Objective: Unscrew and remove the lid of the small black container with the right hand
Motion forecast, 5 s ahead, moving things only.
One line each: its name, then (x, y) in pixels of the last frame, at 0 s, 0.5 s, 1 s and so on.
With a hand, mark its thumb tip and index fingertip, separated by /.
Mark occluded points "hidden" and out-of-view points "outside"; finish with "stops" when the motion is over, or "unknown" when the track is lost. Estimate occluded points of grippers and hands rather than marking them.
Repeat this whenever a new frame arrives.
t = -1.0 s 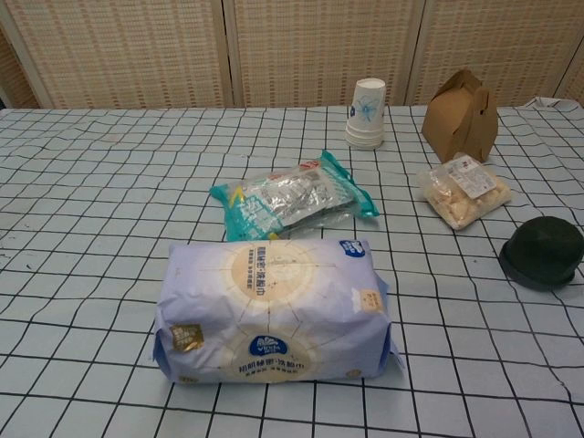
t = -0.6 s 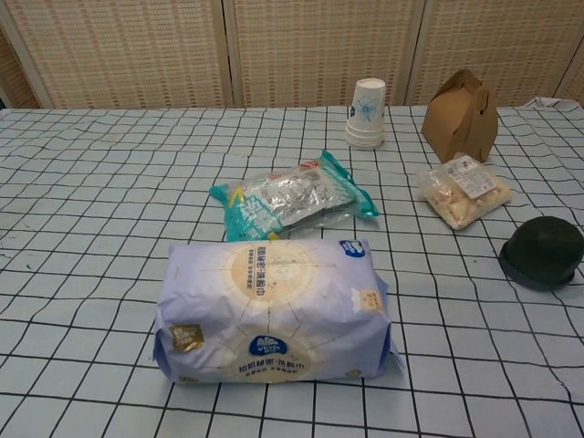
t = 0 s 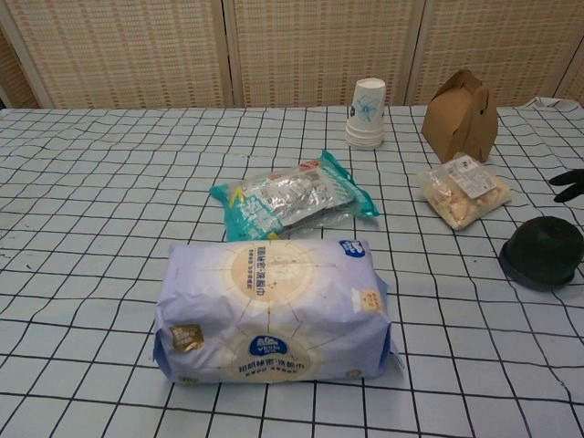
black dice cup lid: (544, 250) (544, 250) (544, 250) (545, 253) (538, 232) (531, 201) (536, 195) (514, 196) (504, 197) (531, 207) (528, 211)
black dice cup base: (537, 264) (537, 264) (537, 264) (540, 267) (532, 245) (523, 215) (531, 208) (506, 208) (495, 209) (526, 218) (522, 224)
right robot hand: (582, 265)/(548, 182) (568, 283)/(515, 195) (553, 290)/(504, 209) (547, 290)/(511, 233) (538, 270)/(504, 214) (530, 244)/(490, 187) (537, 238)/(496, 180) (512, 240)/(473, 179) (500, 242)/(462, 181) (538, 247)/(492, 189) (533, 252)/(489, 194)

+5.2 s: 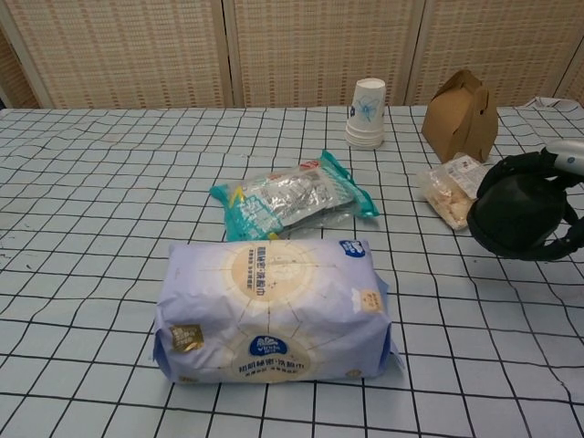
black dice cup lid: (518, 212) (510, 198) (505, 184) (523, 189) (530, 224) (528, 243) (527, 241) (527, 242) (528, 227) (551, 218) (582, 227)
black dice cup base: (510, 225) (502, 213) (496, 199) (514, 204) (522, 238) (519, 257) stops
right robot hand: (519, 255)/(478, 194) (512, 242)/(469, 180) (505, 228)/(465, 166) (522, 232)/(483, 172) (532, 263)/(492, 208) (534, 280)/(491, 211) (543, 269)/(494, 190) (552, 263)/(504, 205) (555, 247)/(510, 194) (556, 235)/(512, 182) outside

